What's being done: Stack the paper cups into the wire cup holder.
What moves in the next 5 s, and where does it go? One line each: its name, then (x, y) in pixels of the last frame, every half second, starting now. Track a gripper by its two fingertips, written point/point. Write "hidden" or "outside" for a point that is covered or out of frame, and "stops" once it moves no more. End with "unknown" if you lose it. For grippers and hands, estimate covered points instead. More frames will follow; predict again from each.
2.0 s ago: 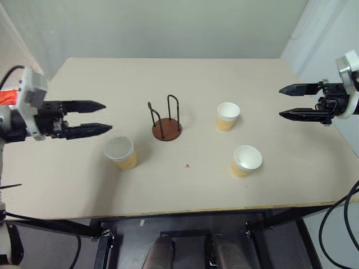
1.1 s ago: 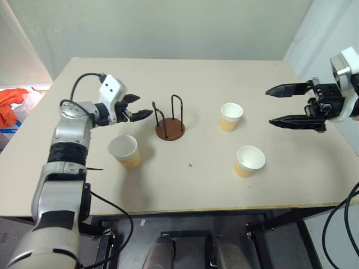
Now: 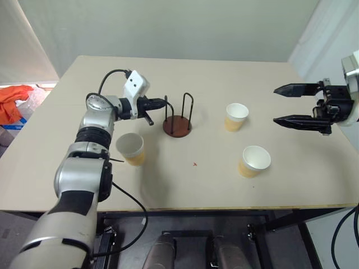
wire cup holder with wooden base: (177, 118) (178, 119) (179, 119) (181, 117) (183, 115) (200, 138) (201, 153) (196, 156) stops
left gripper: (167, 101)/(167, 104) (167, 106)/(168, 114) (167, 110)/(171, 122) (173, 108)/(176, 115) (179, 106)/(181, 109) (194, 128)/(195, 132) (193, 144)/(195, 150) (186, 146)/(189, 161) (173, 126)/(178, 154) (153, 119)/(158, 151) (149, 118)/(154, 150)
right gripper: (274, 91)/(273, 119) (274, 90)/(273, 118) (273, 90)/(272, 118) (272, 91)/(271, 119) (272, 92)/(270, 119) (265, 112)/(266, 140) (253, 131)/(255, 159) (253, 131)/(255, 158) (255, 141)/(258, 167) (253, 157)/(257, 184) (252, 164)/(251, 170)

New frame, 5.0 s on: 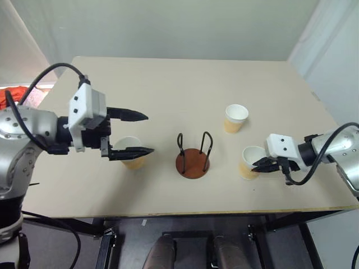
wire cup holder with wooden base: (194, 157) (188, 157) (188, 157) (188, 157) (188, 157) (188, 157) (188, 158) (186, 158) (183, 157) stops
tan and white paper cup: (253, 163) (231, 105) (198, 128) (192, 139) (184, 152) (184, 152) (184, 152) (181, 152) stops
tan and white paper cup: (236, 119) hidden (231, 118) (231, 118) (231, 117) (230, 118) (228, 112) (202, 112) (190, 123) (189, 132) (182, 146)
tan and white paper cup: (130, 153) (125, 154) (124, 154) (124, 154) (124, 154) (123, 155) (123, 154) (121, 155) stops
left gripper: (149, 118)/(154, 150) (145, 117)/(151, 148) (141, 120)/(149, 151) (140, 112)/(151, 141) (139, 100)/(153, 128) (146, 92)/(160, 118) (142, 91)/(157, 118) (139, 112)/(149, 141) (110, 110)/(120, 140) (111, 116)/(121, 145) (108, 118)/(117, 147)
right gripper: (252, 164)/(251, 170) (242, 108)/(237, 118) (204, 133)/(203, 140) (213, 117)/(215, 131) (225, 95)/(229, 120) (229, 110)/(229, 123) (228, 114)/(226, 119) (215, 111)/(208, 123) (203, 124)/(197, 135) (199, 134)/(194, 144) (186, 128)/(198, 157)

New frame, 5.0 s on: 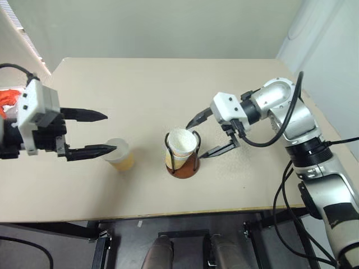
wire cup holder with wooden base: (183, 157) (181, 157) (181, 157) (185, 157) (187, 156) (187, 156) (192, 158) (193, 158) (188, 158) (186, 157) (185, 157)
tan and white paper cup: (179, 153) (178, 153) (178, 153) (181, 152) (183, 151) (184, 151) (188, 153) (190, 154) (185, 155) stops
tan and white paper cup: (182, 146) (179, 148) (179, 148) (182, 147) (185, 147) (185, 147) (189, 149) (192, 150) (186, 150) stops
tan and white paper cup: (118, 155) (116, 155) (117, 155) (116, 150) (141, 124) (186, 116) (189, 127) (193, 142) (187, 146) (186, 145) (185, 145)
left gripper: (108, 118)/(117, 147) (101, 142)/(102, 173) (112, 152)/(113, 166) (113, 154)/(115, 158) (134, 126)/(137, 132) (175, 117)/(177, 126) (180, 128)/(180, 135) (189, 126)/(179, 136) (145, 120)/(141, 134) (84, 144)/(86, 154) (82, 139)/(86, 149)
right gripper: (186, 128)/(198, 157) (165, 99)/(174, 134) (170, 97)/(175, 131) (191, 104)/(195, 136) (246, 124)/(247, 153) (257, 127)/(255, 159) (267, 125)/(261, 156) (270, 124)/(263, 154) (259, 114)/(256, 142) (255, 110)/(255, 133) (256, 107)/(255, 130)

